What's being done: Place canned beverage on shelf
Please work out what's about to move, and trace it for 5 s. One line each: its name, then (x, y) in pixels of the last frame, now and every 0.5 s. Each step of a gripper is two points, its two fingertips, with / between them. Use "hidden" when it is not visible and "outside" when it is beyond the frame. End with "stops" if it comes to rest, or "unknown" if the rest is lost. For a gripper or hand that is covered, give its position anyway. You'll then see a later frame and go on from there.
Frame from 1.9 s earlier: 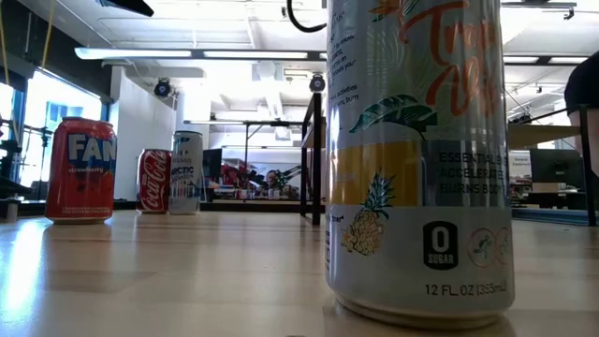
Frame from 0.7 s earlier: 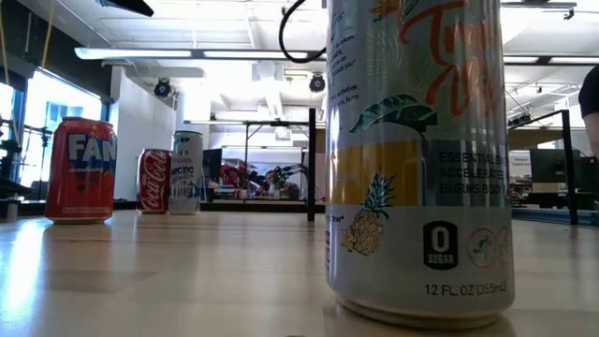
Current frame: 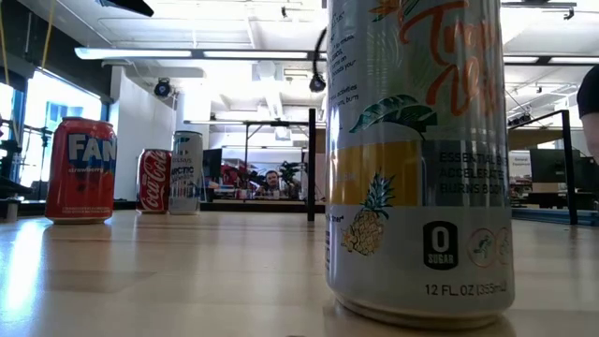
robot's right gripper: (429, 162)/(429, 162) (442, 159)/(442, 159) (440, 160)/(440, 160) (437, 161)/(437, 161) (435, 162)/(435, 162) (436, 163)/(436, 163) (428, 166)/(428, 166) (451, 154)/(451, 154) (486, 98)/(486, 98) outside outside

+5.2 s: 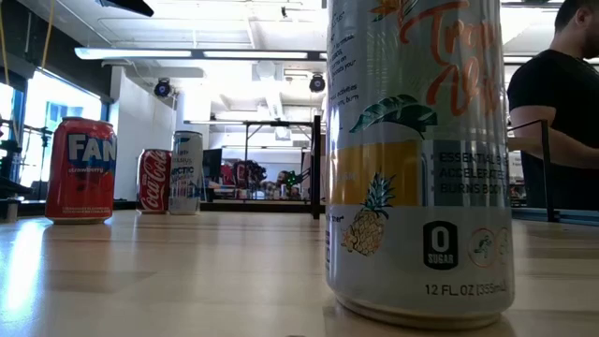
robot's left gripper: (154, 15)/outside (154, 16)/outside (154, 15)/outside (154, 15)/outside (155, 15)/outside (162, 9)/outside (198, 11)/outside (243, 18)/outside (243, 34)/outside (226, 39)/(243, 5) (143, 58)/(169, 37)
robot's right gripper: outside outside outside (205, 26)/(205, 26) outside (443, 56)/(443, 56) (419, 98)/(419, 98) (427, 134)/(427, 134) (421, 121)/(421, 121) (438, 81)/(438, 81) (454, 116)/(454, 116)

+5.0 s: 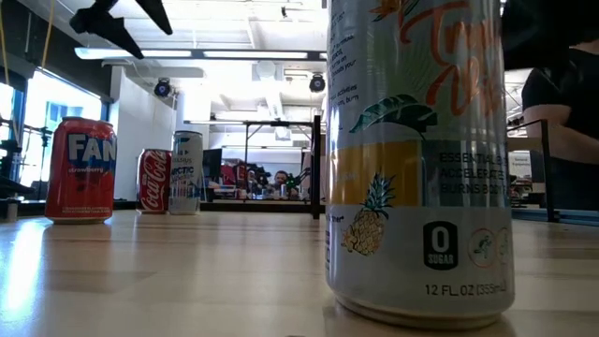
robot's left gripper: (143, 58)/(169, 37) (146, 62)/(164, 43) (137, 67)/(148, 55) (147, 61)/(157, 48) (143, 62)/(152, 46) (167, 34)/(173, 9) (158, 39)/(169, 11) (147, 42)/(159, 10) (147, 49)/(166, 21) (142, 42)/(164, 11) (142, 37)/(157, 10)
robot's right gripper: (454, 116)/(454, 116) (496, 148)/(496, 148) (518, 157)/(518, 157) stops

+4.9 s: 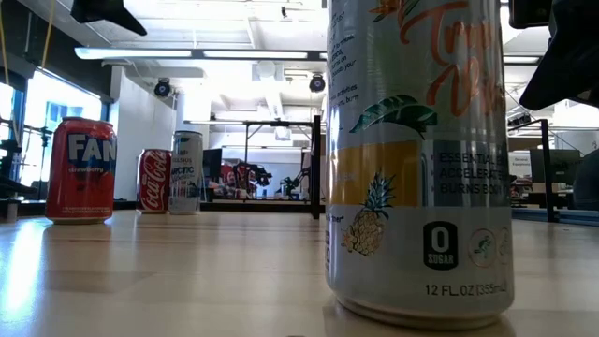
robot's left gripper: (147, 34)/(163, 2) (136, 45)/(148, 32) (130, 54)/(141, 48) (130, 65)/(138, 61) (149, 107)/(156, 105) (161, 127)/(172, 125) (157, 138)/(167, 135) (155, 139)/(161, 135) (156, 142)/(160, 137) (156, 152)/(159, 147) (155, 144)/(159, 139)

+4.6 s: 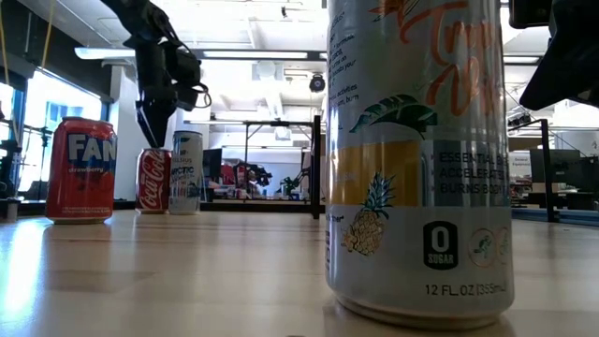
red Coca-Cola can: (153, 182) (153, 182) (153, 182) (153, 181) (139, 163) (144, 137) (173, 122) (260, 119) (307, 124) (333, 149) (340, 169)
robot's left gripper: (155, 151)/(160, 146) (156, 144)/(160, 140) (154, 157)/(160, 153) (151, 158)/(160, 156) (137, 136)/(144, 132) (141, 111)/(146, 104) (179, 93)/(178, 87) (263, 88)/(265, 81) (300, 102)/(302, 95) (329, 118)/(328, 111) (333, 141)/(329, 135)
robot's right gripper: (518, 157)/(518, 157) (518, 157)/(518, 157) (518, 157)/(518, 157) (518, 157)/(518, 157) (518, 157)/(518, 157) (518, 157)/(518, 157) (518, 157)/(518, 157) (518, 157)/(518, 157) (583, 166)/(583, 166) stops

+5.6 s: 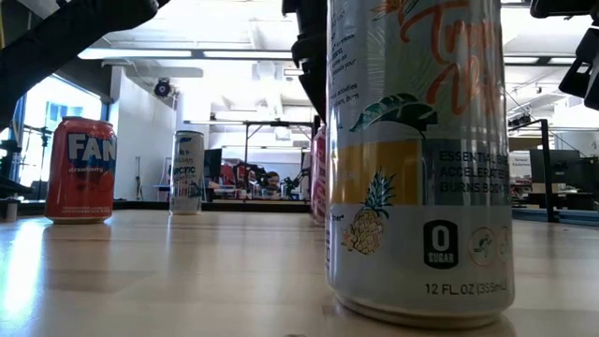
robot's left gripper: (337, 142)/(332, 134) (345, 139)/(341, 131) (322, 95)/(321, 82) (254, 78)/(253, 70) (171, 100)/(171, 94) (175, 111)/(172, 113) (204, 104)/(195, 94) (232, 31)/outside outside outside outside

